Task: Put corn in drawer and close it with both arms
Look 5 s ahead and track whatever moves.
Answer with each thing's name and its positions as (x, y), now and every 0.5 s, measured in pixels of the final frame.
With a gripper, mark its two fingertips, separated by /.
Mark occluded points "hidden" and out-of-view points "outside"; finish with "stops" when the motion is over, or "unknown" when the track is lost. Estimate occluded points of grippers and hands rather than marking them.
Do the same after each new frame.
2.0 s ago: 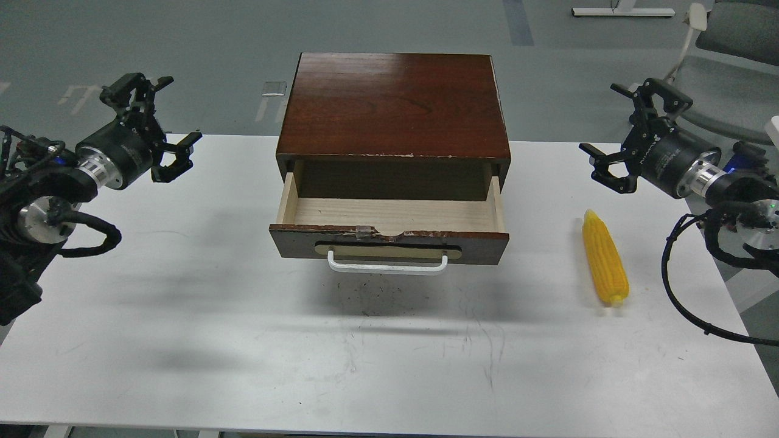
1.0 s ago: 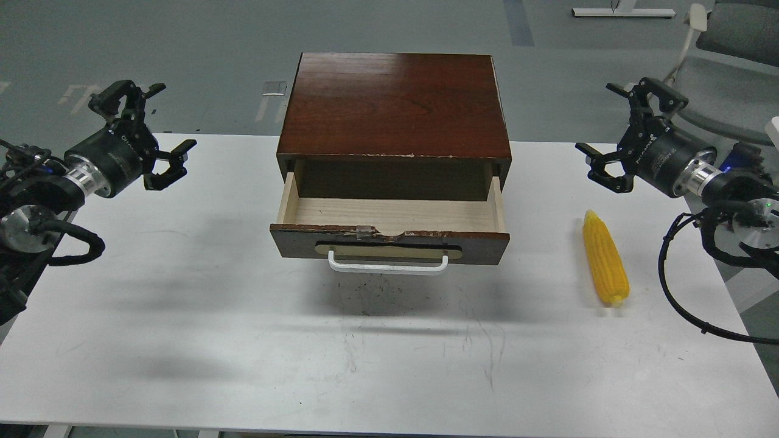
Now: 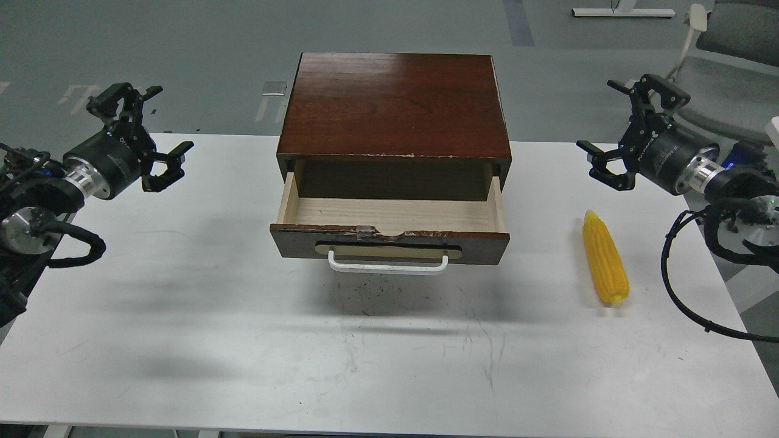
yellow corn cob: (606, 258) (606, 258) (606, 258) (600, 212) (593, 153) (580, 98) (453, 122) (399, 163) (399, 216) stops
robot's left gripper: (151, 84)/(183, 135) (146, 82)/(179, 132) (159, 84)/(191, 134) (162, 85)/(194, 135) (151, 88)/(185, 137) (147, 86)/(181, 135) (131, 83)/(165, 133) (121, 84)/(156, 134) (118, 83)/(154, 133) (120, 84)/(154, 134) (113, 82)/(148, 133)
robot's right gripper: (611, 85)/(581, 140) (610, 92)/(584, 146) (614, 173)/(649, 195) (595, 232)/(631, 238) (581, 248)/(586, 248) (568, 80)/(572, 80) (404, 94)/(406, 88) (391, 194)/(394, 176) (394, 230)/(402, 175) (354, 175)/(376, 128) outside/(521, 28)

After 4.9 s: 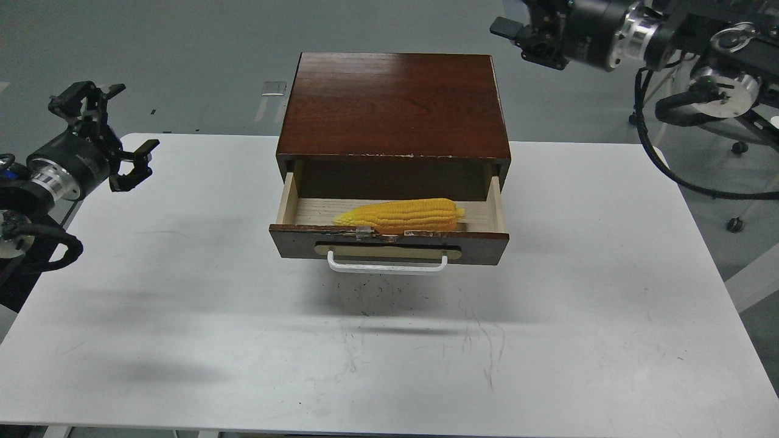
yellow corn cob: (400, 217) (400, 217) (400, 217) (400, 217) (400, 217) (400, 217) (400, 217) (400, 217) (402, 212) (404, 199) (405, 187)
wooden drawer with white handle: (391, 220) (391, 220) (391, 220) (391, 220) (391, 220) (391, 220) (391, 220) (391, 220) (391, 216) (391, 206) (392, 196)
robot's left gripper: (113, 83)/(148, 133) (117, 66)/(146, 118) outside (424, 229)/(418, 202) (425, 300)/(425, 300) (400, 295)/(400, 295) (382, 306)/(382, 306) (373, 292)/(373, 292) (368, 273)/(368, 273) (375, 257)/(375, 257) (383, 235)/(383, 235)
robot's right gripper: outside/(493, 24) (635, 45)/(601, 100) (665, 96)/(631, 145) (671, 128)/(640, 175) (679, 132)/(648, 178) (681, 137)/(652, 183) (682, 147)/(654, 193) (686, 148)/(658, 194) (688, 147)/(659, 193) (687, 149)/(659, 195) (687, 154)/(659, 199)

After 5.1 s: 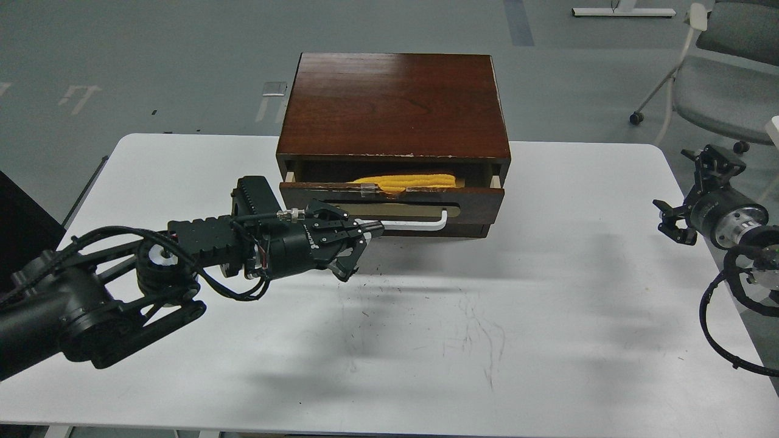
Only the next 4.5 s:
wooden drawer with white handle: (392, 195) (392, 189) (392, 189) (392, 188) (392, 183) stops
robot's left gripper: (383, 229)/(383, 229) (378, 206)/(378, 206) (399, 222)/(399, 222) (372, 230)/(372, 230) (375, 210)/(375, 210) (393, 205)/(393, 205) (388, 200)/(388, 200) (397, 210)/(375, 182) outside/(169, 18) unknown
robot's right gripper: (687, 154)/(659, 200) (683, 155)/(656, 200) (685, 161)/(658, 206) (685, 161)/(657, 206) (685, 163)/(657, 207) (683, 168)/(657, 213) (684, 168)/(657, 213) (686, 160)/(660, 205) (667, 85)/(634, 134) unknown

